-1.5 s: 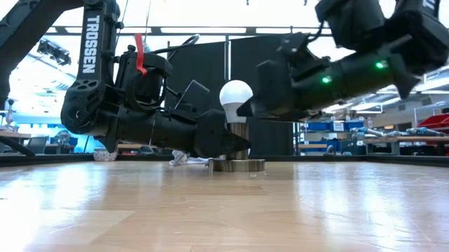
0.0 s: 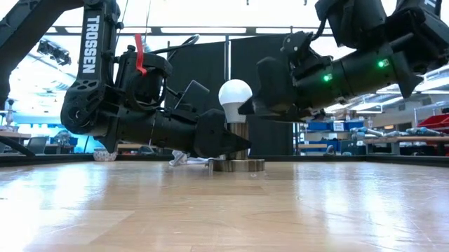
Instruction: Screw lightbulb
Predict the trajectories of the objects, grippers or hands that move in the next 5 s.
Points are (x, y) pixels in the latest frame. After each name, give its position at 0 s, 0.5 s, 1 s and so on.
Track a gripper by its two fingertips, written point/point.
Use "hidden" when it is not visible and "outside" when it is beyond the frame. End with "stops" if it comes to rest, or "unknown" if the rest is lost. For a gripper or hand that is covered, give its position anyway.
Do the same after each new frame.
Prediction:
robot's right gripper: (241, 113)/(260, 118) (231, 108)/(249, 114) (242, 118)/(262, 118) (242, 113)/(262, 116) (230, 106)/(249, 113) (234, 110)/(253, 114) (248, 109)/(270, 109) (243, 115)/(263, 119) (227, 108)/(246, 113) (227, 116)/(246, 118) (242, 122)/(262, 120)

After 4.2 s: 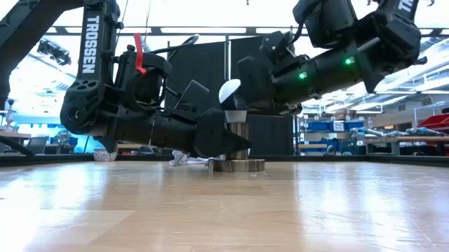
robot's right gripper: (223, 107)/(241, 111) (231, 115)/(250, 116) (254, 119)/(276, 117) (235, 108)/(254, 113) (227, 107)/(245, 112) (241, 118)/(260, 119) (246, 121)/(266, 122) (229, 106)/(248, 111) (238, 120)/(257, 120) (254, 119)/(274, 119) (233, 105)/(250, 108)

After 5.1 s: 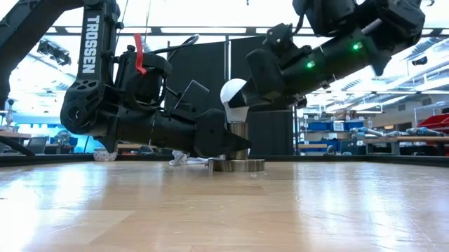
white light bulb: (237, 102) (237, 102) (234, 135) (235, 148) (237, 148) (236, 148) (236, 146) (246, 133) (271, 128) (317, 137) (347, 148)
robot's left gripper: (243, 150)/(251, 150) (243, 150)/(251, 150) (243, 150)/(251, 150) (245, 154)/(251, 155) (244, 159)/(250, 161) (241, 157)/(246, 158) stops
robot's right gripper: (231, 105)/(247, 109) (236, 116)/(252, 117) (252, 124)/(271, 121) (263, 137)/(281, 134) (253, 145)/(266, 144) (243, 156)/(257, 154) (245, 154)/(253, 153) (247, 150)/(253, 149) (284, 118)/(291, 116) (339, 139)/(346, 140) (357, 153)/(364, 153)

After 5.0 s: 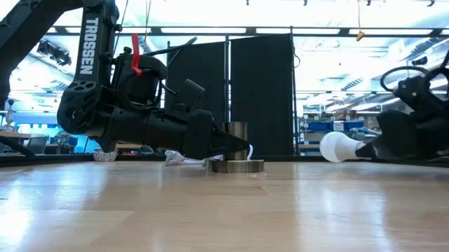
white light bulb: (347, 148) (356, 153) (356, 155) (352, 155) stops
metal lamp base with socket: (236, 150) (236, 150) (236, 150) (231, 150) (227, 150) stops
robot's left gripper: (241, 155)/(247, 157) (241, 155)/(247, 157) (241, 155)/(247, 157) (238, 154)/(243, 156) (238, 154)/(244, 157) (202, 115)/(202, 110) (164, 64)/(156, 45) (145, 65)/(114, 44) (147, 54)/(119, 18) (142, 55)/(114, 20) (130, 52)/(100, 18)
robot's right gripper: (357, 153)/(364, 153) (368, 163)/(375, 163) (368, 166)/(378, 167) (376, 158)/(392, 161) (379, 114)/(390, 119) (387, 89)/(395, 99) (420, 27)/(405, 49) (418, 106)/(406, 112) outside outside outside

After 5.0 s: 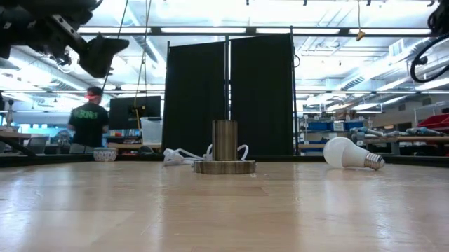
robot's left gripper: (130, 52)/(100, 18) (119, 28)/outside (106, 96)/(73, 71) (108, 90)/(75, 64) stops

